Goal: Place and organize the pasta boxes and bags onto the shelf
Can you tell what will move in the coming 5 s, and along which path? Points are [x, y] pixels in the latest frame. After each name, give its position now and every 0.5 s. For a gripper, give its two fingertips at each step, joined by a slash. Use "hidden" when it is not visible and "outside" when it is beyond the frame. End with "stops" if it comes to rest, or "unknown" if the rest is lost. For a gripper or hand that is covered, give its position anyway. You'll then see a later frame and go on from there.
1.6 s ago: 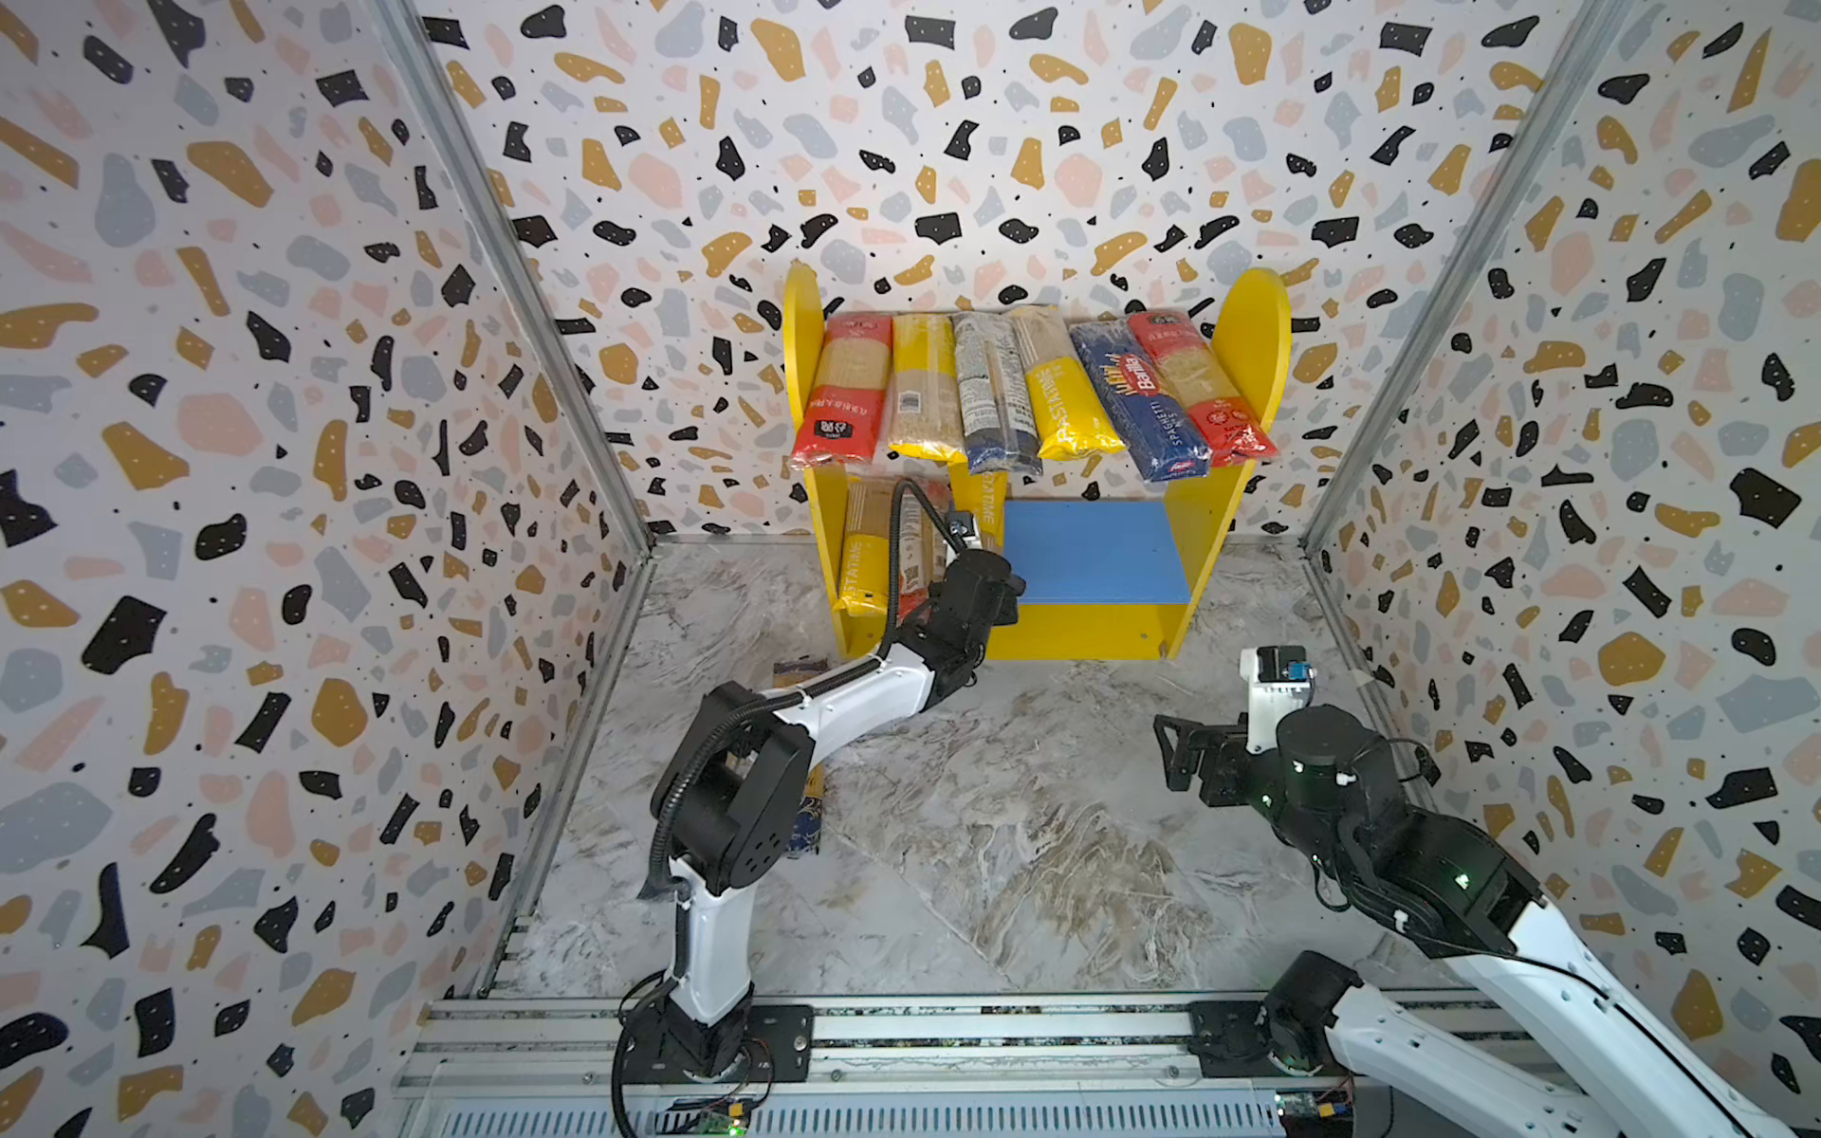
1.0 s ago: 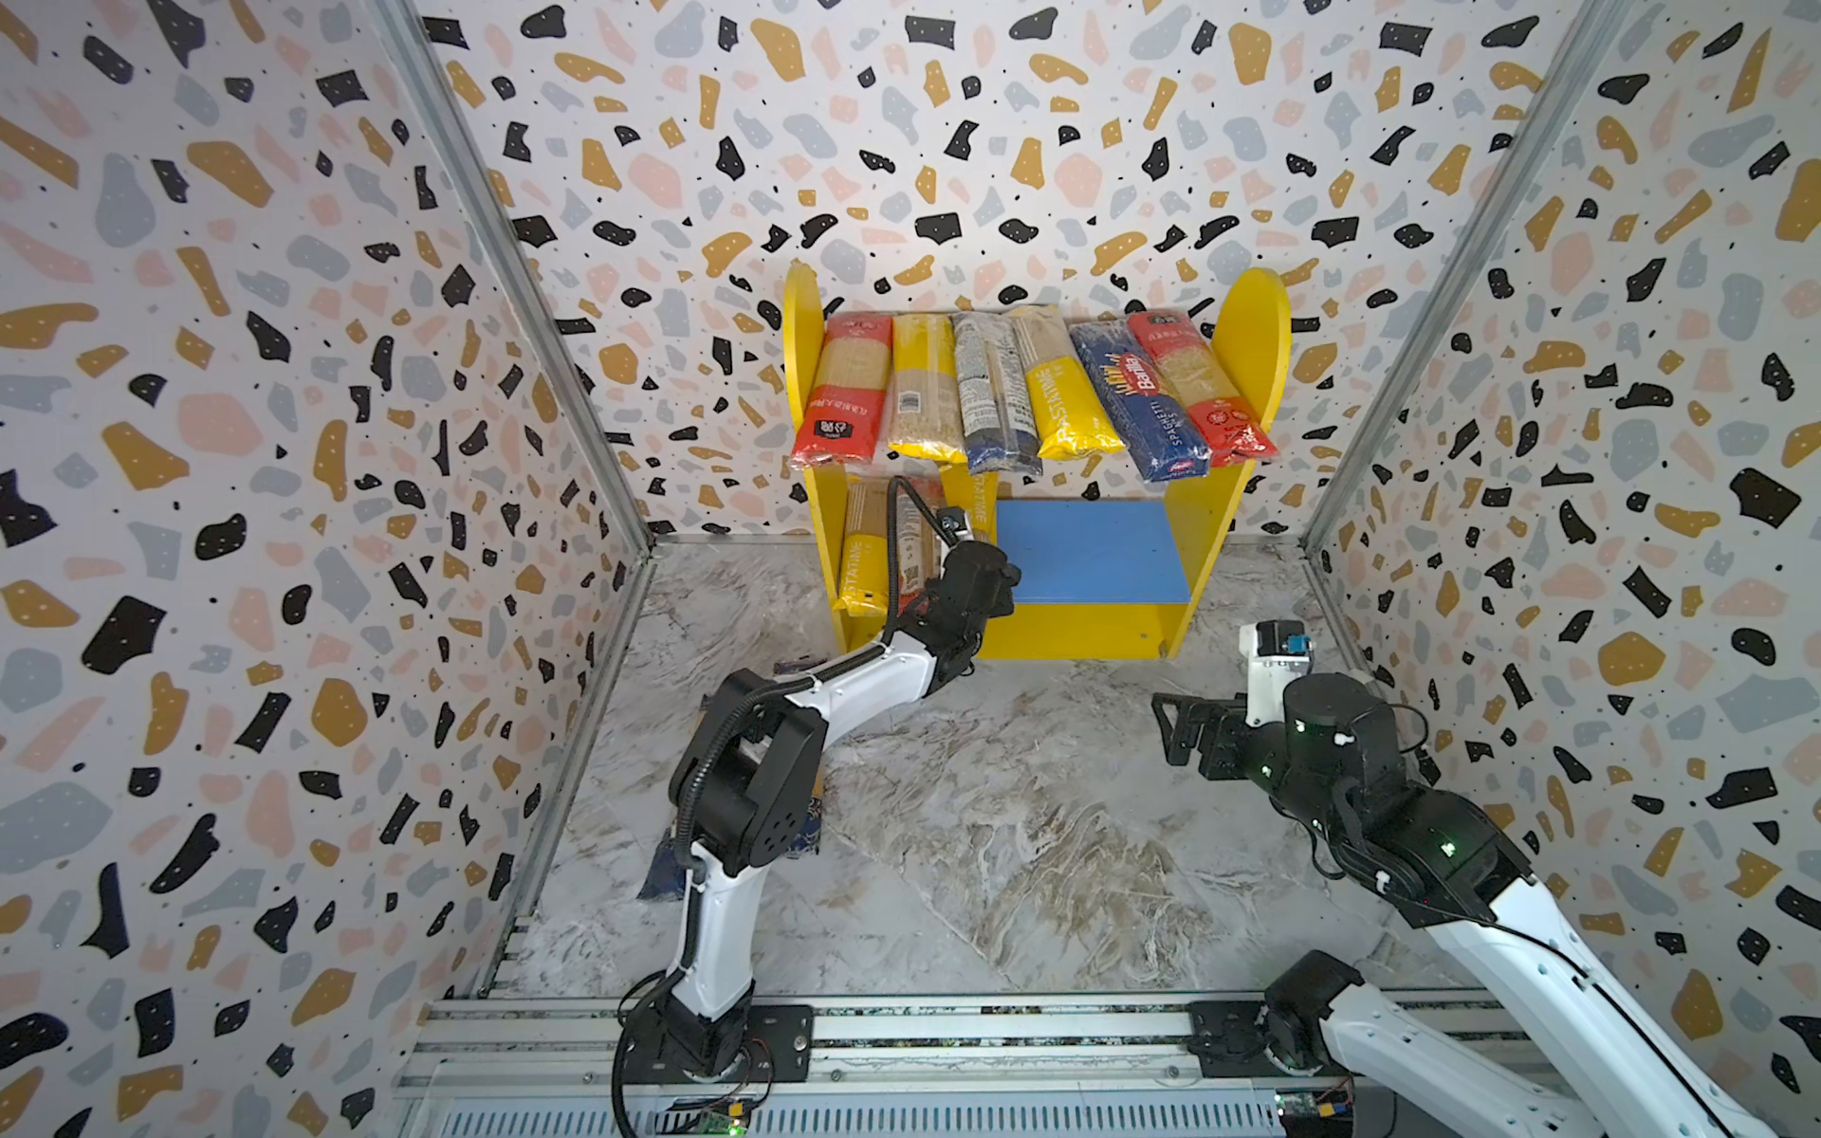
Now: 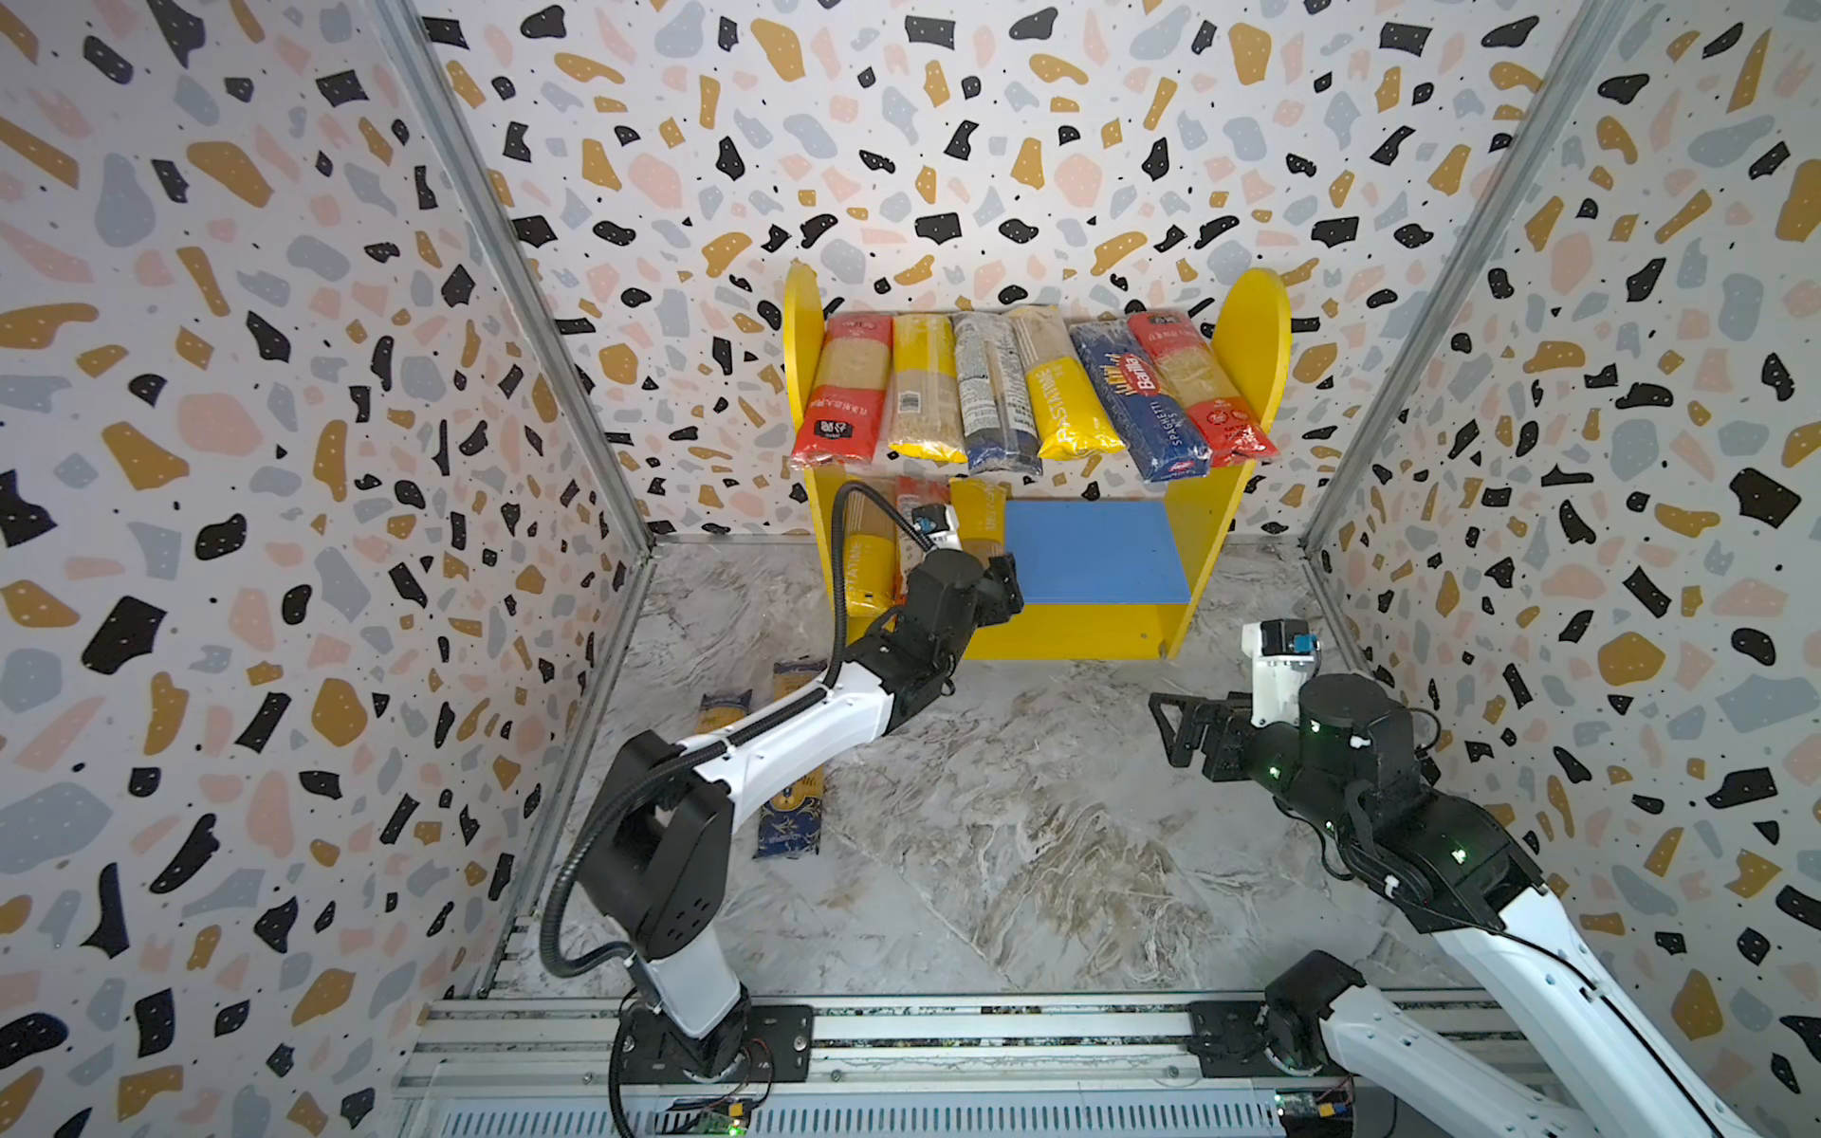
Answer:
blue-ended spaghetti bag: [794, 757] [794, 757] [794, 757] [794, 757] [794, 757] [794, 757] [806, 752] [819, 747] [825, 745] [830, 741] [839, 728]
robot's left gripper: [958, 569]/[1014, 558] [838, 678]/[911, 666] [766, 793]/[839, 770] [748, 808]/[820, 778] [750, 817]/[819, 786] [758, 801]/[826, 773] [769, 795]/[834, 771] [788, 788]/[851, 768] [791, 785]/[857, 763] [798, 781]/[855, 762] [843, 750]/[853, 746]
robot's right gripper: [1154, 698]/[1228, 698] [1127, 731]/[1194, 730] [1007, 789]/[1075, 765] [1010, 772]/[1078, 752] [1034, 754]/[1097, 742] [1054, 747]/[1115, 740] [1062, 741]/[1120, 735] [1076, 738]/[1133, 732] [1079, 743]/[1136, 736] [1088, 748]/[1146, 740] [1092, 753]/[1150, 745]

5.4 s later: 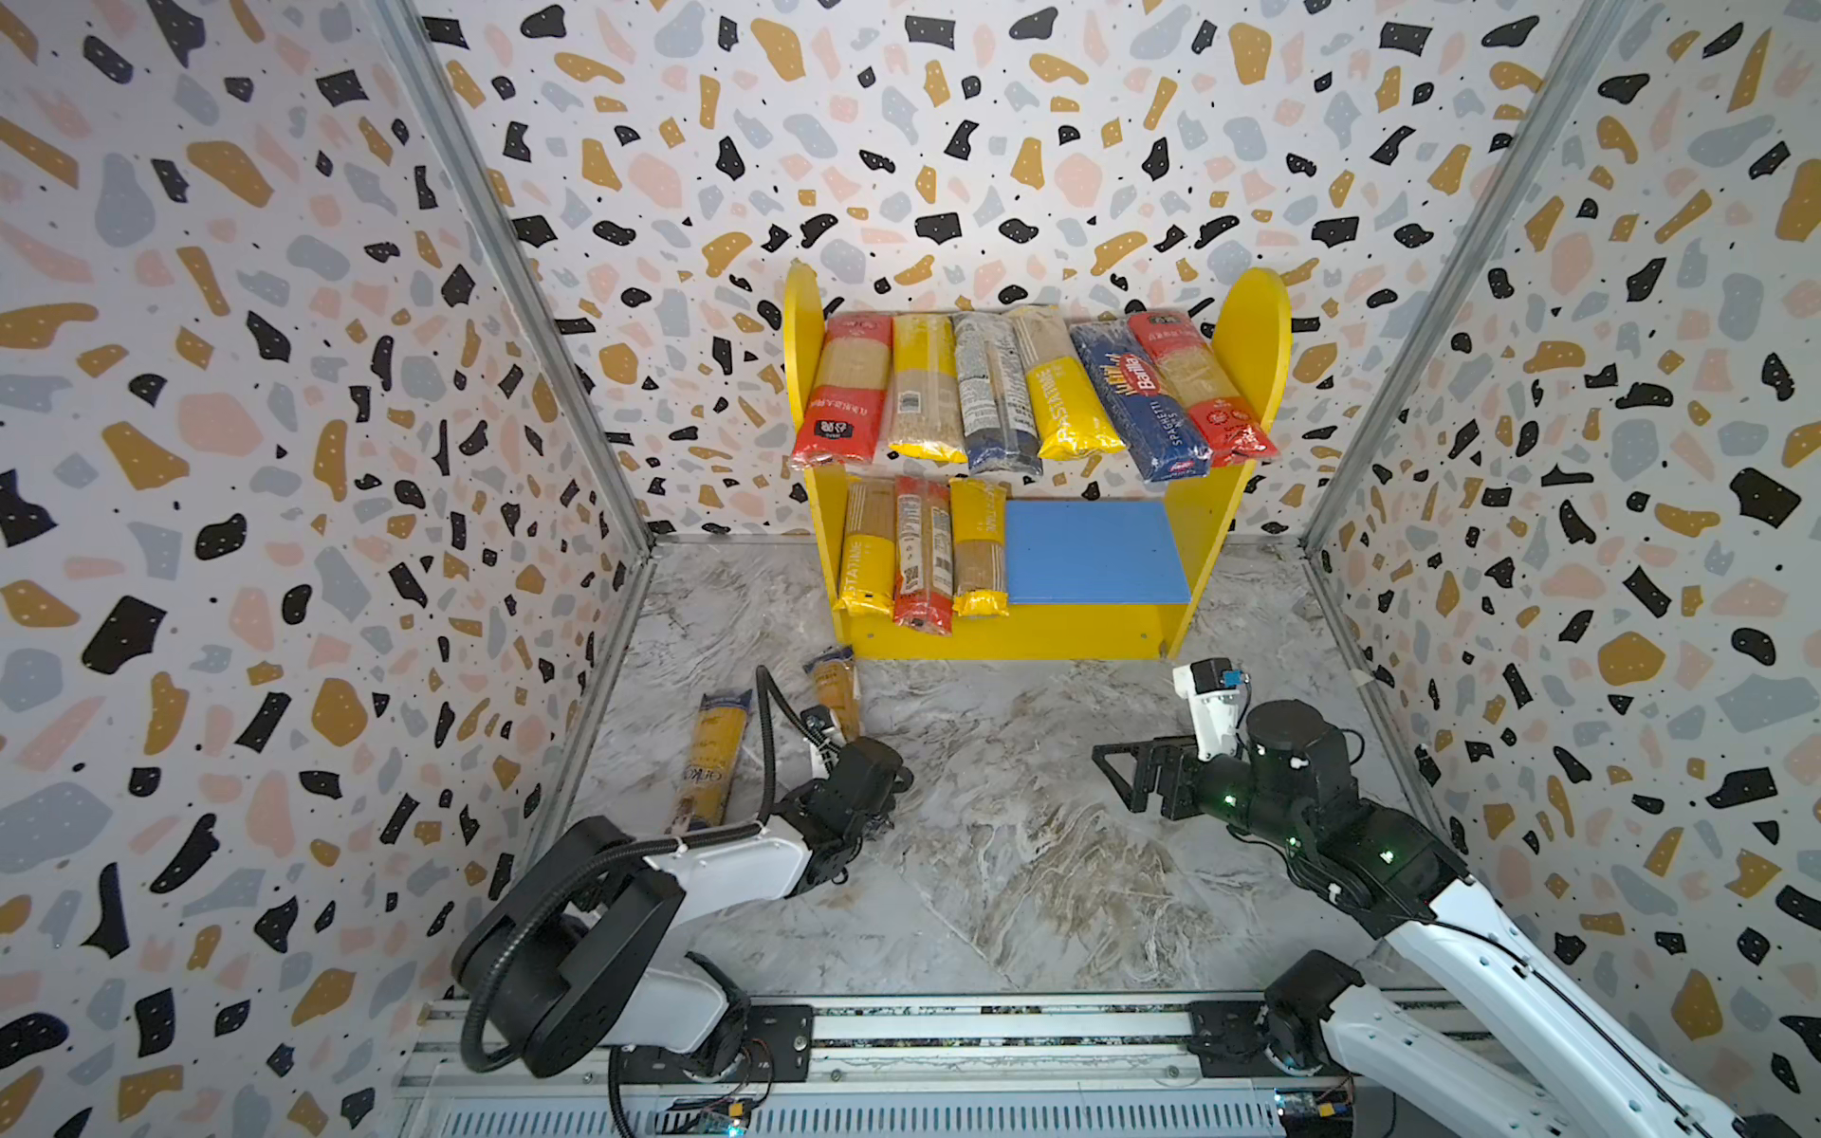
blue-ended spaghetti bag: [848, 751] [874, 790] [926, 784] [995, 750] [1041, 653] [1050, 584] [1043, 558] stops
robot's left gripper: [850, 775]/[862, 771] [861, 833]/[875, 832] [904, 826]/[918, 827] [986, 786]/[1001, 790] [1042, 684]/[1057, 687] [1049, 598]/[1062, 598] [1053, 558]/[1066, 558] [1031, 552]/[1044, 551] [1028, 530]/[1081, 527] [982, 612]/[1041, 612] [769, 735]/[842, 708]
robot's right gripper: [1095, 752]/[1152, 745] [1108, 753]/[1163, 746] [1115, 760]/[1169, 751] [1125, 760]/[1179, 750] [1146, 757]/[1205, 748] [1153, 755]/[1216, 747] [1145, 752]/[1212, 746] [1140, 750]/[1208, 745] [1140, 745]/[1209, 741] [1138, 745]/[1205, 740] [1107, 749]/[1169, 741]

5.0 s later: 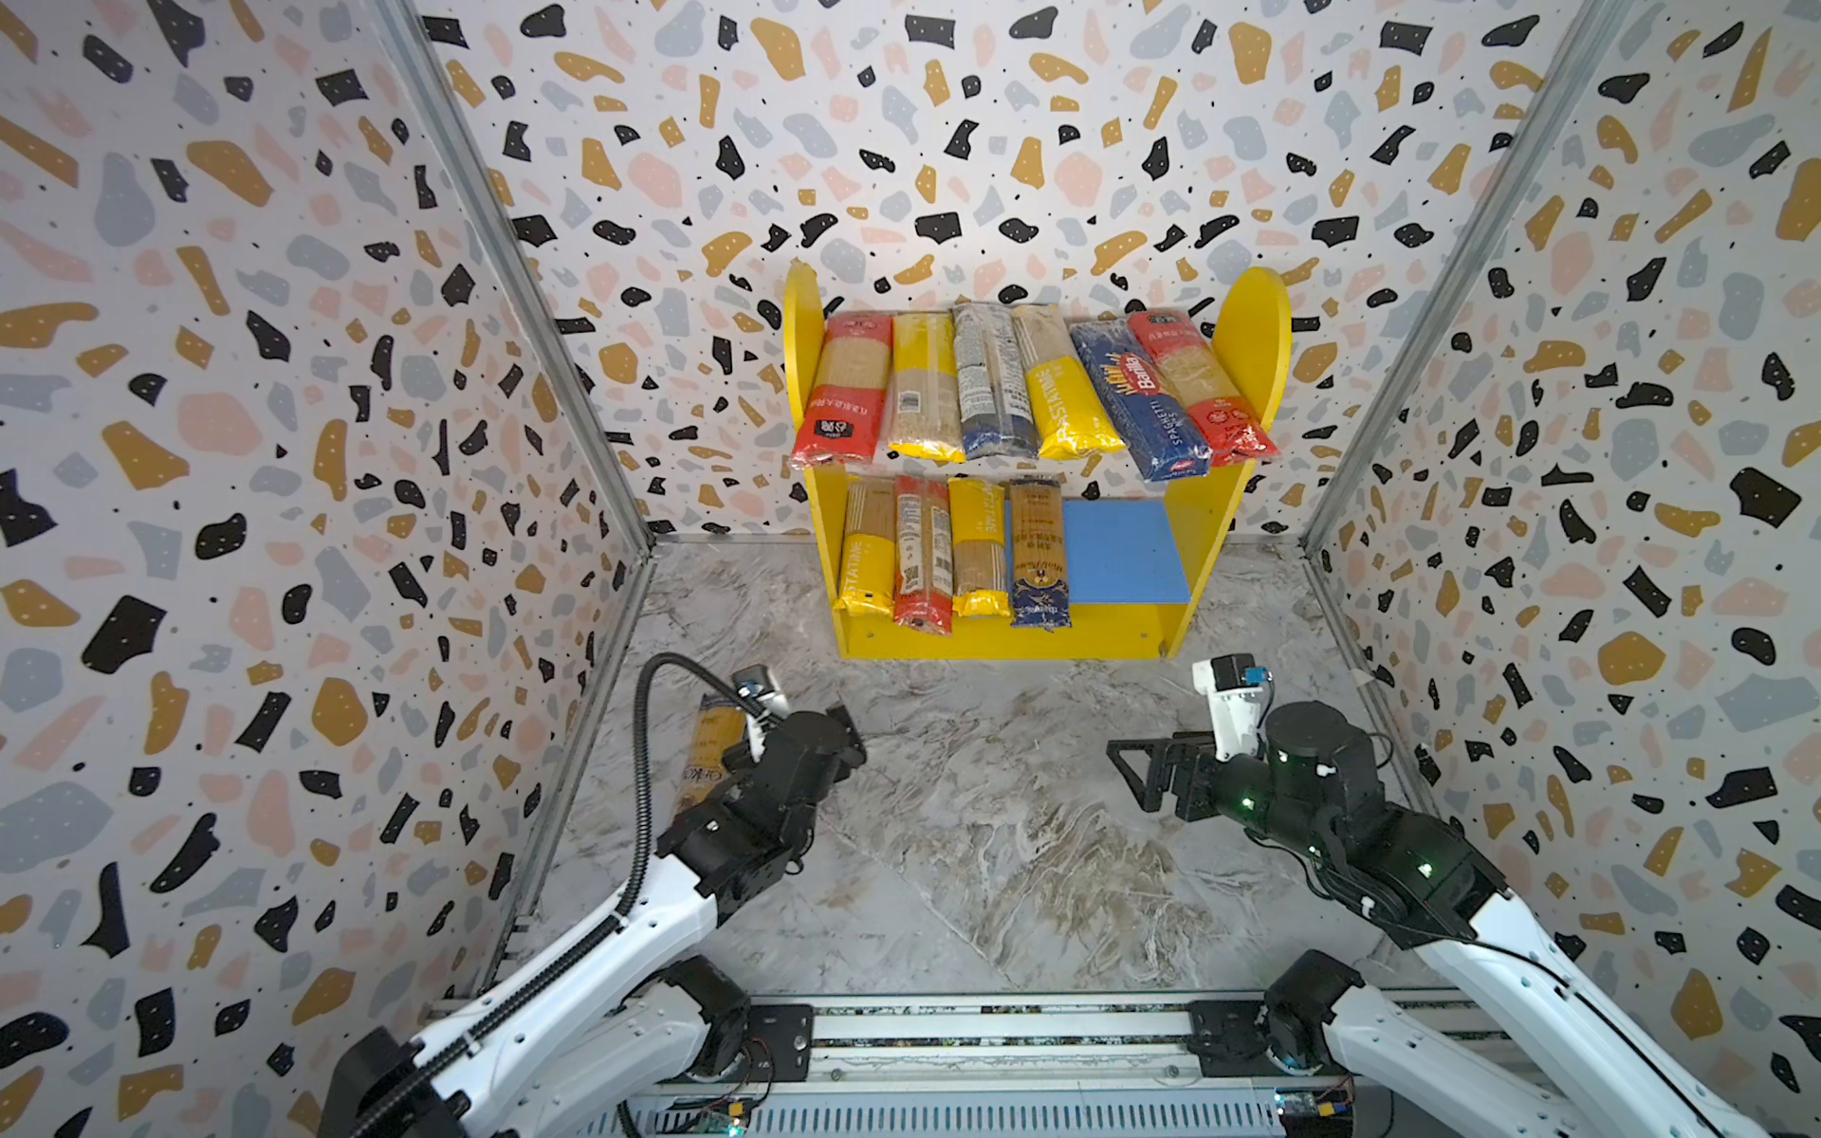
blue-ended spaghetti bag: [700, 794] [700, 794] [700, 794] [700, 794] [721, 781] [755, 764] [771, 760] stops
robot's left gripper: [769, 735]/[842, 708] [702, 805]/[768, 762] [686, 789]/[751, 748] [658, 804]/[724, 762] [679, 804]/[738, 771] [754, 770]/[802, 746] [738, 782]/[794, 753] [712, 787]/[774, 751] [687, 765]/[745, 722] [708, 788]/[763, 748] [728, 794]/[780, 756]
robot's right gripper: [1107, 749]/[1169, 741] [1069, 751]/[1129, 736] [1099, 715]/[1151, 712] [1100, 714]/[1148, 709] [1109, 714]/[1158, 708] [1111, 712]/[1160, 708] [1077, 737]/[1129, 724] [981, 810]/[1038, 780] [887, 841]/[945, 801] [854, 824]/[913, 782] [874, 809]/[933, 769]

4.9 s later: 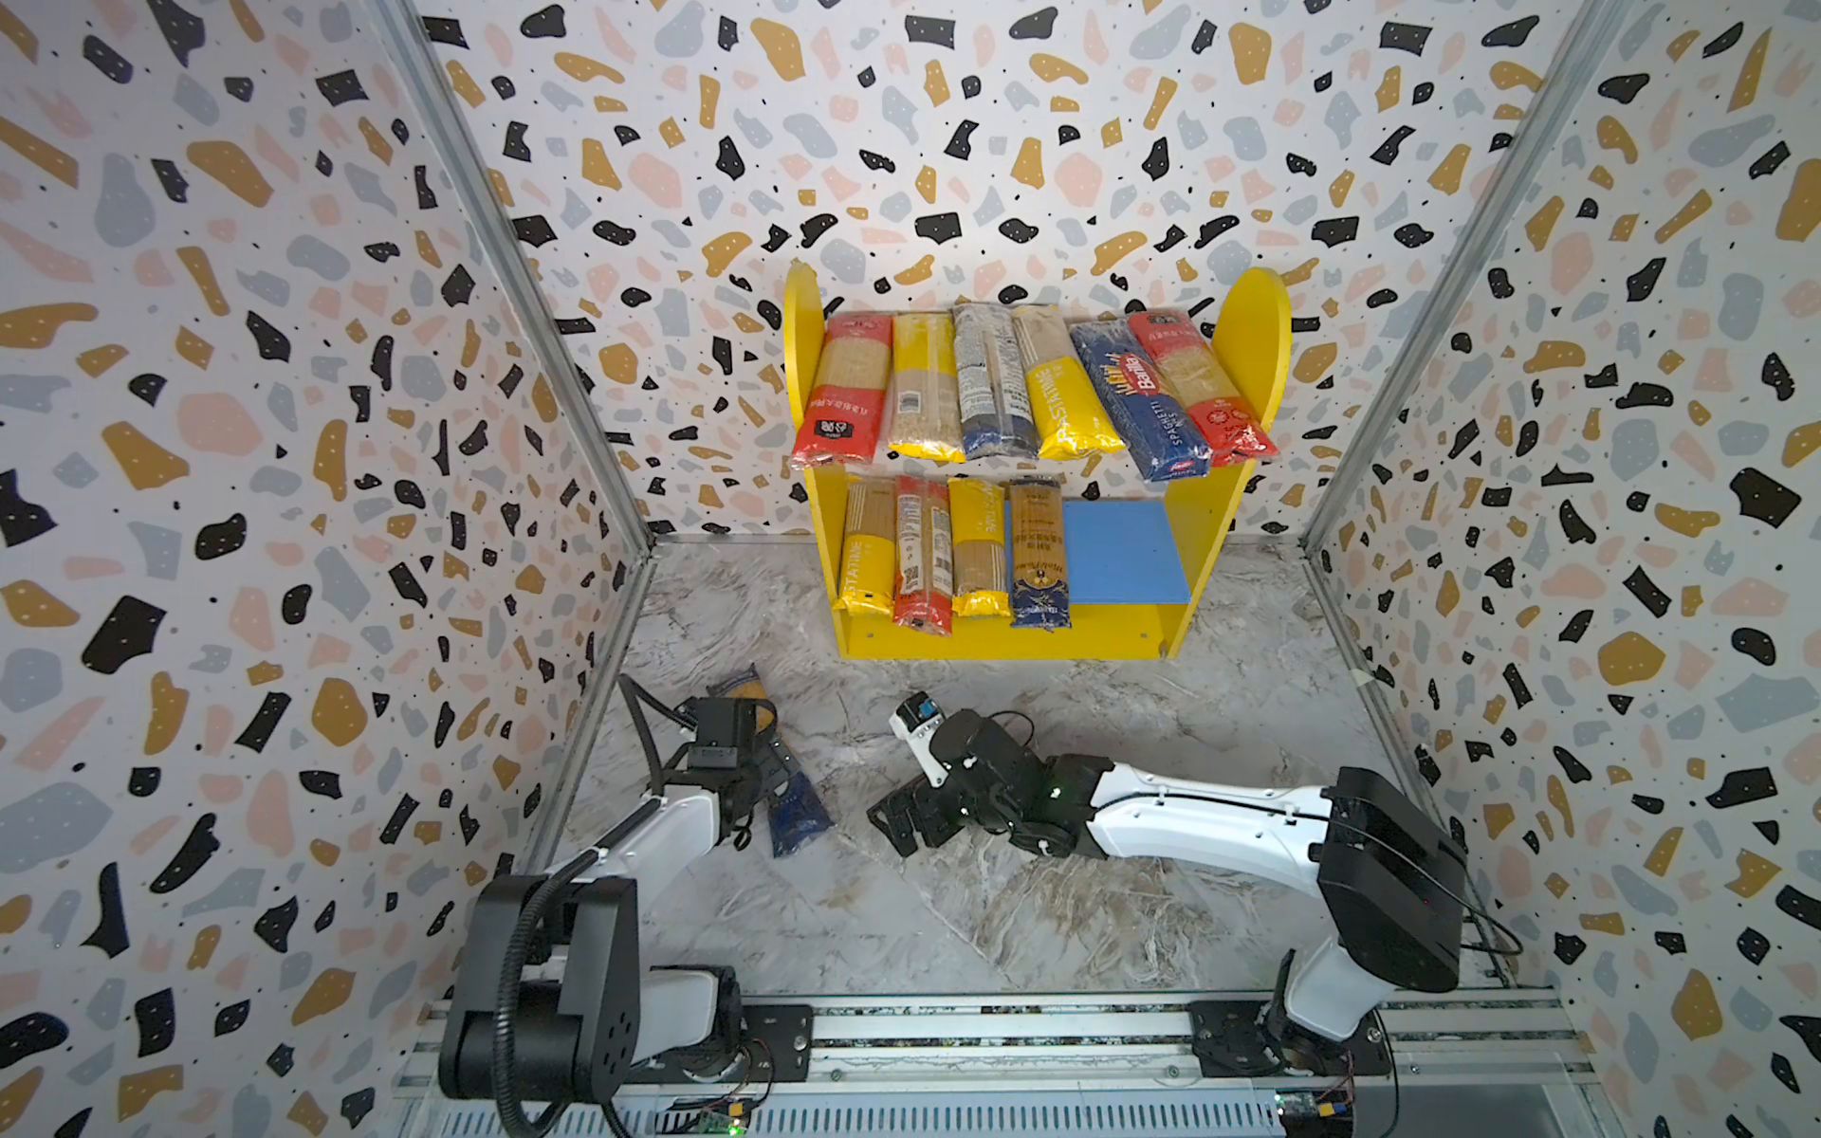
blue-ended spaghetti bag: [771, 760] [771, 760] [780, 757] [808, 790] [851, 828] [941, 778] [1009, 715] [1049, 650] [1088, 584] [1102, 553] [1098, 546]
robot's left gripper: [726, 795]/[778, 757] [749, 782]/[801, 749] [770, 774]/[802, 755] [805, 795]/[824, 786] [848, 839]/[867, 834] [936, 786]/[956, 784] [1019, 722]/[1039, 722] [1107, 634]/[1128, 636] [1117, 572]/[1136, 573] [1105, 564]/[1123, 565] [1097, 537]/[1116, 537]
robot's right gripper: [870, 813]/[929, 773] [892, 813]/[951, 775] [916, 810]/[975, 773] [952, 812]/[1011, 776] [1011, 806]/[1072, 775] [1088, 788]/[1158, 768] [1127, 779]/[1201, 765] [1160, 766]/[1235, 757] [1182, 763]/[1259, 758] [1175, 756]/[1257, 753] [1176, 738]/[1260, 740]

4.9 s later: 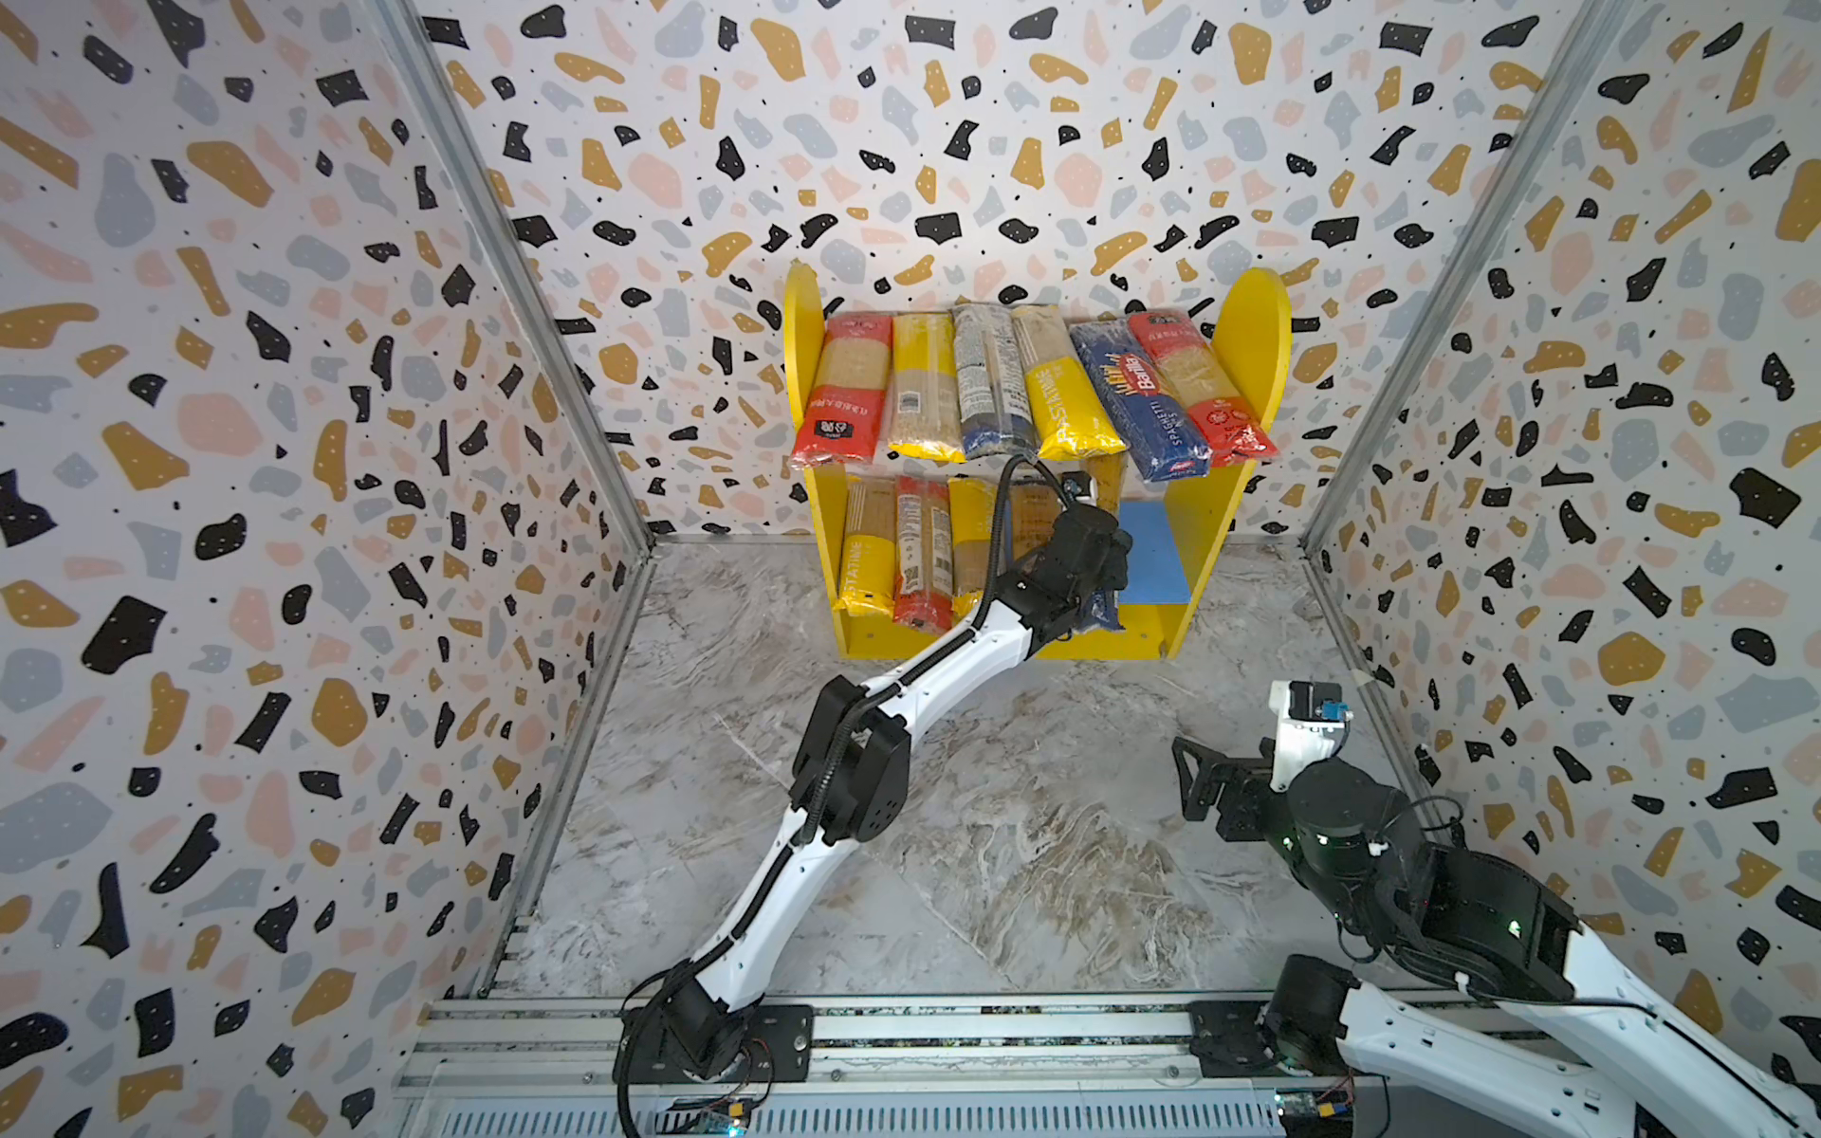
robot's left gripper: [1100, 539]/[1118, 539] [1086, 529]/[1121, 526] [1089, 499]/[1140, 491] [1099, 619]/[1167, 627] [847, 679]/[932, 684] [732, 731]/[822, 714] [722, 747]/[808, 724] [680, 720]/[757, 691] [645, 717]/[721, 685] [670, 737]/[745, 712] [672, 730]/[747, 706]
robot's right gripper: [1174, 742]/[1257, 743] [1181, 727]/[1266, 734] [1185, 728]/[1268, 734] [1164, 725]/[1245, 726] [1132, 729]/[1212, 727] [1140, 714]/[1218, 718] [1176, 704]/[1253, 715] [1205, 684]/[1282, 703] [1209, 692]/[1286, 708] [1203, 697]/[1277, 704] [1192, 694]/[1265, 695]

